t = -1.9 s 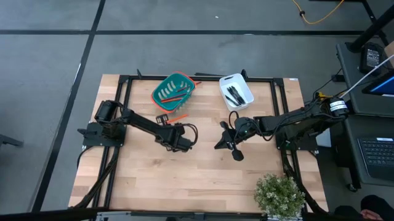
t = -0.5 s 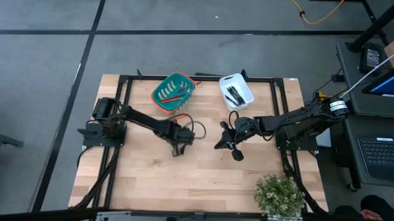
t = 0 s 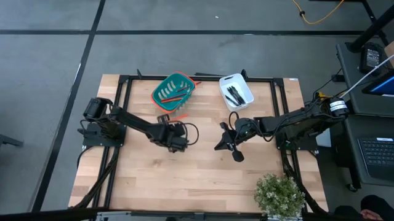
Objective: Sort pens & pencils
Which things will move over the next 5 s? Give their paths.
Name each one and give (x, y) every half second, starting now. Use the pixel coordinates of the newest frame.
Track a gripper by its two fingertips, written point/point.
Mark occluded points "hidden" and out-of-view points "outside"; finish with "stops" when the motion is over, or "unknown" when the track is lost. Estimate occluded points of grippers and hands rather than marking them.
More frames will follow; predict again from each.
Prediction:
orange pencil: (175, 119) (175, 119) (175, 119) (179, 121) (182, 121) (183, 121) hidden hidden hidden hidden (182, 125)
robot's left gripper: (173, 129)/(173, 129) (164, 119)/(164, 119) (163, 121)/(163, 121) (172, 132)/(172, 132) (192, 146)/(192, 146) (191, 134)/(191, 135) (189, 130)/(189, 134) (183, 125)/(181, 129) (184, 124)/(181, 127) (184, 119)/(181, 121) (185, 119)/(182, 121)
robot's right gripper: (215, 150)/(215, 149) (215, 151)/(215, 150) (215, 151)/(215, 150) (215, 151)/(215, 150) (215, 152)/(215, 151) (215, 152)/(215, 151) (215, 152)/(215, 151) (215, 152)/(215, 151) (215, 149)/(214, 148) (213, 143)/(212, 143) (210, 140)/(210, 139)

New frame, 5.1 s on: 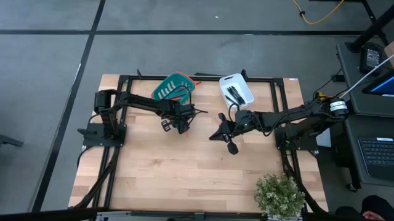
orange pencil: (182, 125) (183, 124) (183, 124) (185, 125) (194, 124) (204, 115) (207, 112) stops
robot's left gripper: (185, 120)/(182, 122) (183, 124)/(180, 125) (181, 127)/(181, 127) (182, 126)/(182, 126) (190, 128)/(190, 129) (191, 124)/(191, 124) (206, 117)/(205, 119) (206, 112)/(204, 115) (205, 107)/(203, 110) stops

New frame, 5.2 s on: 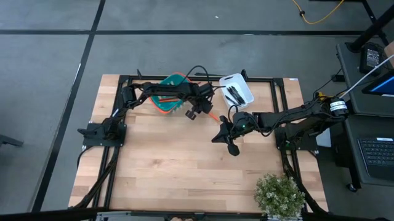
robot's left gripper: (205, 108)/(204, 110) (205, 108)/(204, 110) (203, 110)/(203, 111) (204, 117)/(204, 117) (202, 137)/(201, 138) (193, 136)/(193, 137) (188, 131)/(187, 132) (185, 128)/(185, 129) stops
robot's right gripper: (212, 142)/(212, 141) (212, 142)/(212, 141) (212, 145)/(212, 144) (213, 145)/(212, 145) (213, 146)/(213, 145) (210, 129)/(210, 127) (205, 118)/(207, 112) (205, 115)/(207, 110) (204, 114)/(206, 108) (205, 115)/(207, 109) (205, 117)/(207, 111)

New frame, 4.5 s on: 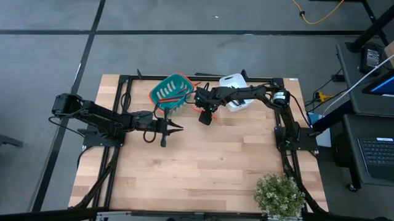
orange pencil: (204, 113) (204, 113) (203, 115) (201, 121) (199, 127) (191, 130) (187, 132) stops
robot's left gripper: (184, 128)/(184, 129) (184, 129)/(184, 130) (184, 129)/(184, 130) (184, 129)/(184, 130) (184, 129)/(184, 130) (184, 129)/(184, 130) (184, 129)/(184, 130) (185, 129)/(185, 129) (186, 125)/(186, 126) (186, 118)/(186, 123) (185, 128)/(185, 132)
robot's right gripper: (205, 115)/(207, 109) (205, 117)/(207, 111) (205, 118)/(207, 113) (206, 118)/(206, 117) (203, 126)/(204, 125) (194, 132)/(194, 132) (189, 135)/(189, 134) (195, 122)/(195, 122) (203, 119)/(204, 118) (208, 124)/(208, 124) (208, 125)/(208, 124)

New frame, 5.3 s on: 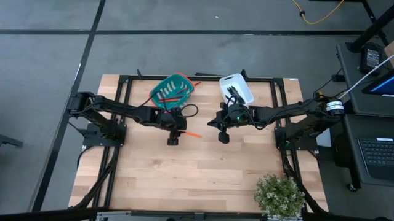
orange pencil: (187, 133) (187, 133) (187, 133) (187, 133) (187, 133) (187, 133) (186, 133) (186, 133) (186, 133) (183, 133) (182, 113)
robot's left gripper: (186, 127)/(185, 132) (186, 128)/(184, 133) (185, 129)/(184, 134) (186, 130)/(185, 134) (187, 131)/(185, 135) (185, 133)/(184, 137) (184, 135)/(184, 136) (184, 136)/(184, 136) (184, 136)/(184, 136) (184, 134)/(184, 134) (183, 130)/(183, 130)

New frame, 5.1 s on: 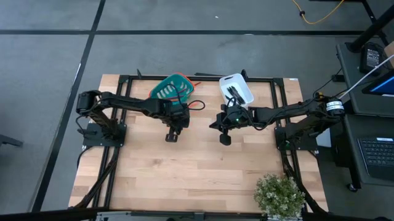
orange pencil: (182, 108) (183, 104) (183, 104) (183, 103) hidden hidden hidden hidden hidden (184, 145) (182, 153)
teal basket with orange rim: (172, 93) (172, 93) (172, 93) (171, 91) (166, 88) (164, 87) stops
robot's left gripper: (182, 130)/(182, 130) (187, 123)/(187, 125) (191, 116)/(191, 116) (188, 107)/(188, 107) (183, 98)/(183, 98) (185, 101)/(185, 101) (185, 102)/(185, 102) (189, 112)/(189, 112) (190, 126)/(190, 126) (190, 140)/(190, 140) (188, 137)/(188, 137)

